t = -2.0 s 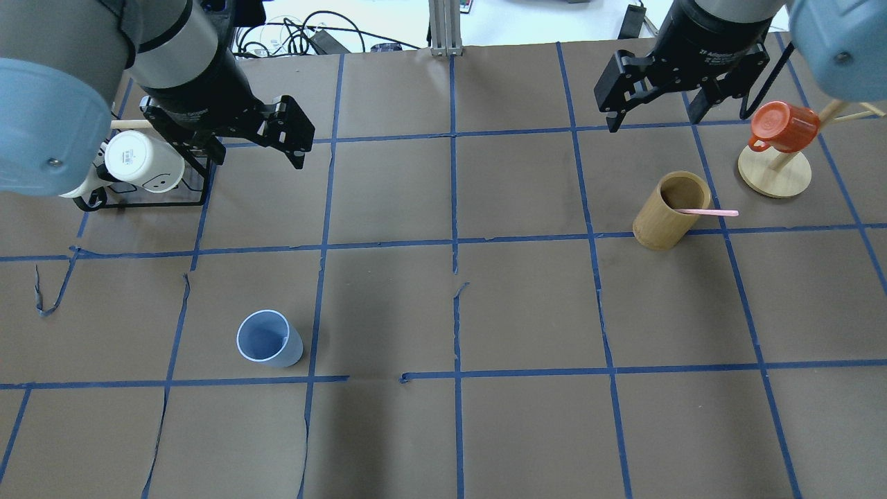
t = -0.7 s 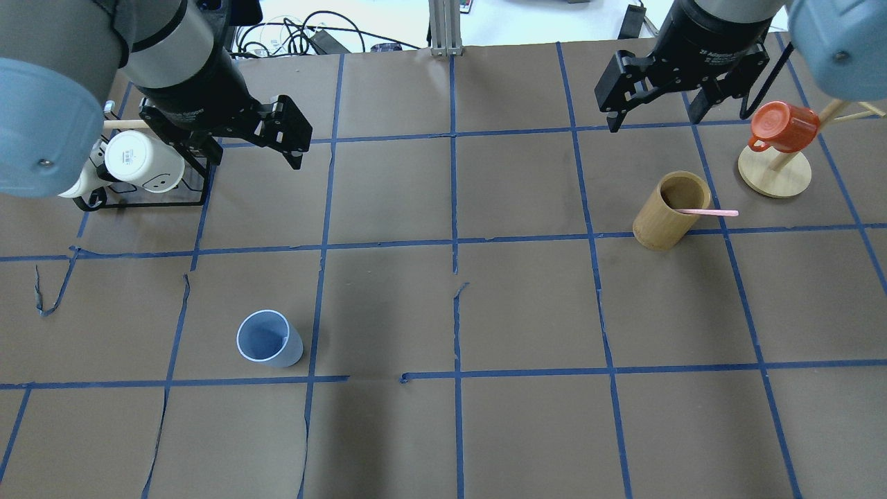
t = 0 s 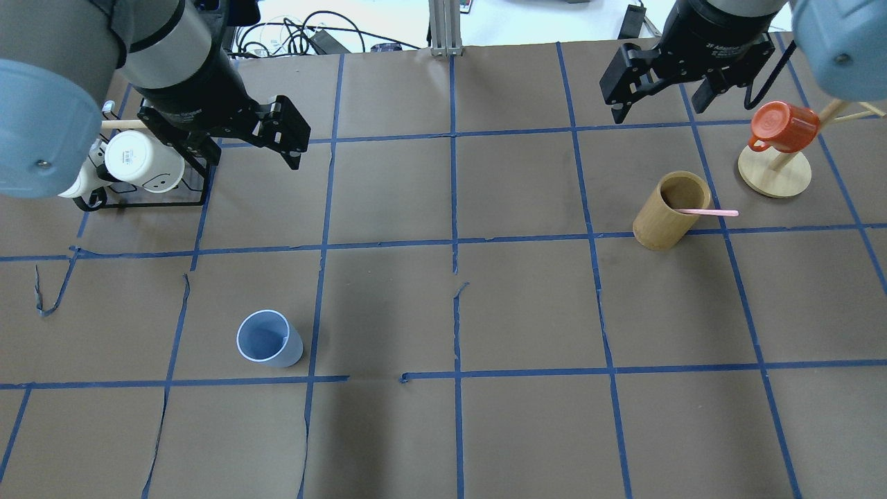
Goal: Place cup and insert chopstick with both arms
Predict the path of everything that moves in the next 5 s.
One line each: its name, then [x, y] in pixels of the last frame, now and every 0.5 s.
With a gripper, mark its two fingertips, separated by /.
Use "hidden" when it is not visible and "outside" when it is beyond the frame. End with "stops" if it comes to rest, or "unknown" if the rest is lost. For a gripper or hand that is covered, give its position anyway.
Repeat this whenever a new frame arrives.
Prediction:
light blue cup: [269, 338] [269, 338] [269, 338] [269, 338] [269, 338] [269, 338] [269, 338] [276, 319] [310, 257] [388, 199] [435, 166]
robot's left gripper: [222, 160]/[294, 163] [223, 163]/[295, 165] [224, 164]/[296, 167] [233, 188]/[302, 190] [255, 273]/[315, 274] [267, 328]/[322, 326] [284, 340]/[312, 339] [291, 305]/[294, 304] [349, 233]/[351, 232] [422, 174]/[424, 173] [461, 157]/[464, 156]
robot's right gripper: [620, 116]/[694, 108] [621, 118]/[695, 109] [624, 120]/[698, 111] [673, 133]/[744, 120] [702, 173]/[768, 157] [706, 203]/[769, 188] [702, 218]/[761, 205] [703, 213]/[754, 203] [707, 214]/[740, 207] [708, 215]/[728, 211] [714, 216]/[725, 214]

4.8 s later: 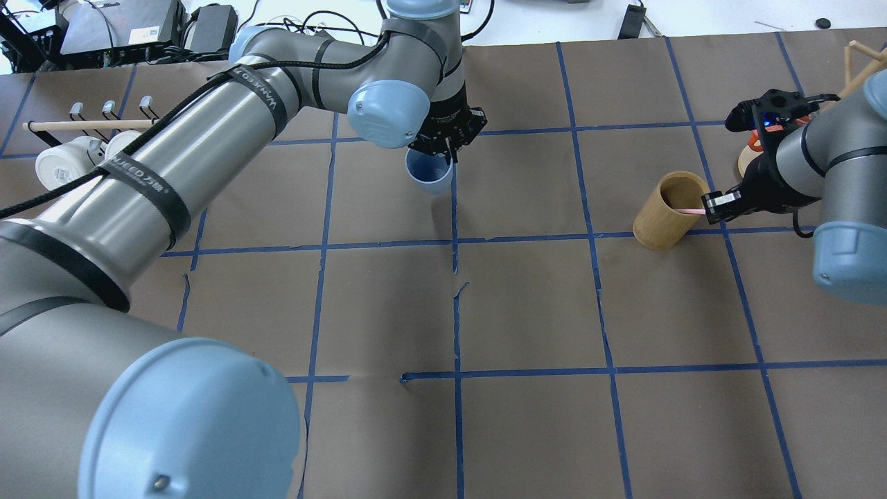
light blue cup: [430, 168] [441, 165] [452, 162] stops
pink chopstick: [699, 212] [696, 210] [694, 208] [697, 190] [712, 139] [616, 119] [504, 98] [470, 112] [460, 132] [462, 142] [463, 153]
robot's left gripper: [448, 159]/[450, 158] [465, 160]/[468, 159] [434, 145]/[468, 136] [376, 141]/[436, 131] [330, 204]/[398, 198] [267, 201]/[338, 202] [219, 176]/[289, 183] [216, 179]/[287, 184] stops
robot's right gripper: [711, 216]/[726, 213] [715, 216]/[724, 214] [720, 210]/[726, 209] [758, 177]/[765, 176] [731, 112]/[738, 111] [616, 95]/[623, 93] [511, 85]/[518, 84] [473, 101]/[479, 100] [464, 122]/[470, 121] [460, 130]/[467, 130] [448, 78]/[499, 77]

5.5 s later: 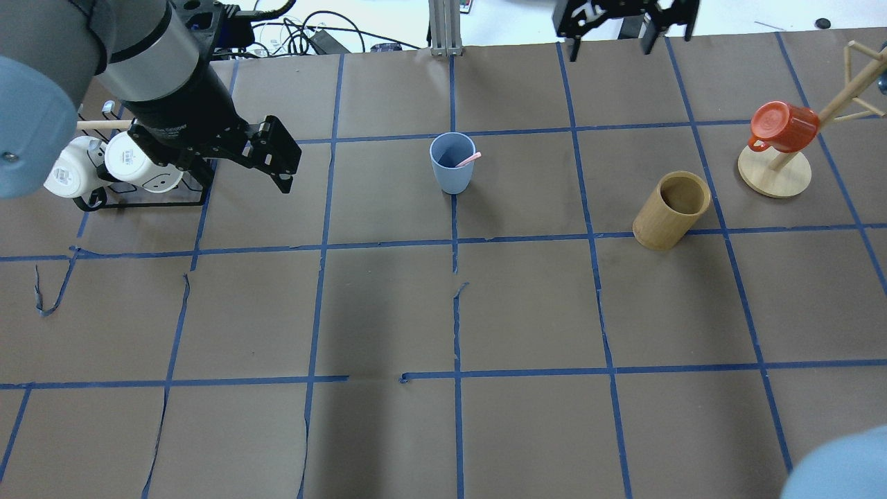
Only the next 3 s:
robot's right gripper: [576, 58]/[644, 51] [635, 145]/[711, 131] [628, 139]/[701, 125] [622, 123]/[694, 109] [619, 112]/[690, 98] [619, 93]/[692, 86] [618, 95]/[693, 92]

